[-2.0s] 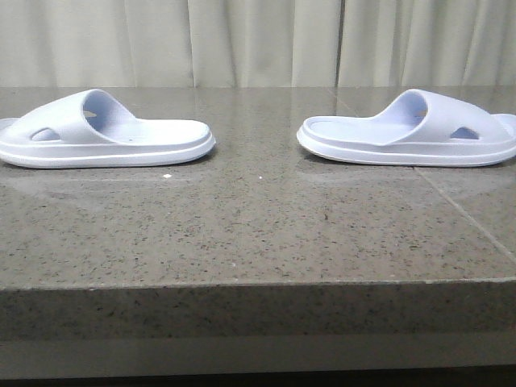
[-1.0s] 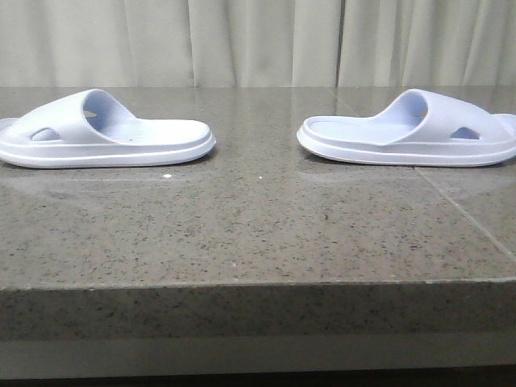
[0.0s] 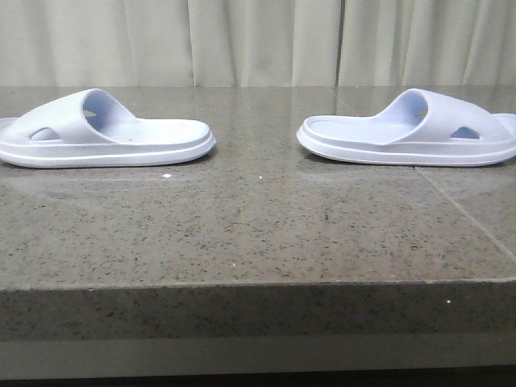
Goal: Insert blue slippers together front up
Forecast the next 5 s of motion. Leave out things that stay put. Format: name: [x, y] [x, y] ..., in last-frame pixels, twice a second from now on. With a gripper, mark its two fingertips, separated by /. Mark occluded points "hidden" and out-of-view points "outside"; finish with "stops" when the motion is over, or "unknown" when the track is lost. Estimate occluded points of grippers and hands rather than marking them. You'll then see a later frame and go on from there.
pale blue slipper: [98, 135] [98, 135] [98, 135] [98, 135] [98, 135] [99, 135] [99, 135] [103, 135] [109, 129] [111, 109] [127, 132]
robot's left gripper: outside outside outside outside outside outside outside/[19, 125] [22, 148]/[41, 135] [28, 138]/[33, 134] [10, 23]/[15, 18] [11, 84]/[15, 79]

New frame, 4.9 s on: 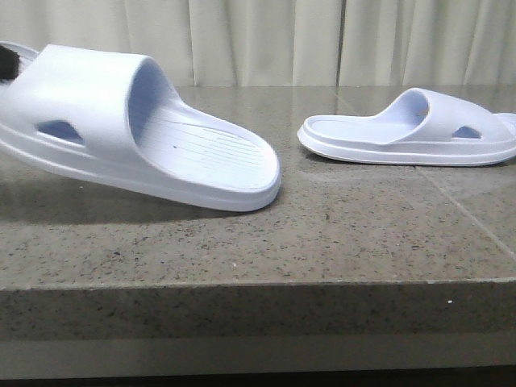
pale blue slipper: [127, 131] [128, 133] [128, 134] [128, 134] [127, 128] [126, 123] [183, 133] [242, 146] [232, 151] [223, 154] [222, 154]
pale blue slipper: [415, 134] [415, 134] [415, 134] [415, 132] [415, 122] [415, 113] [441, 84] [444, 89] [350, 117] [287, 131] [285, 133]
robot's left gripper: [10, 75]/[15, 70] [11, 83]/[15, 78] [11, 83]/[15, 78] [10, 83]/[15, 78] [10, 83]/[15, 78] [10, 83]/[15, 78] [88, 81]/[92, 75] [146, 130]/[150, 125] [146, 132]/[149, 127] [133, 140]/[137, 135] [133, 140]/[137, 135]
robot's right gripper: outside outside outside outside [472, 131]/[493, 152] [468, 137]/[474, 144] outside outside [432, 92]/[439, 100] [352, 139]/[361, 146] [356, 139]/[365, 145]

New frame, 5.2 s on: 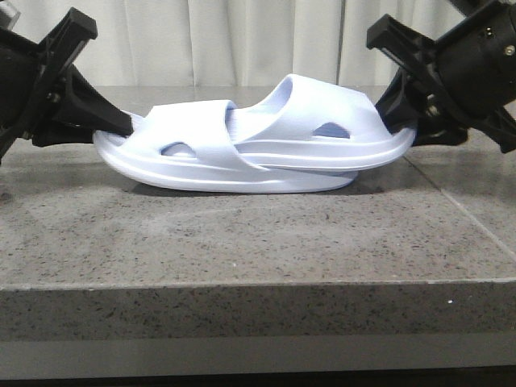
pale blue slipper: [224, 153] [239, 154] [238, 155] [238, 158] [237, 161] stops
pale blue slipper: [288, 131] [317, 123] [315, 123] [314, 124] stops
robot's left gripper: [134, 139]/[138, 134] [143, 135]/[147, 131] [144, 137]/[147, 132] [127, 156]/[154, 126] outside outside outside outside outside outside outside
robot's right gripper: [358, 137]/[377, 150] [460, 84]/[506, 112] [493, 43]/outside [494, 43]/outside outside outside outside outside outside outside outside

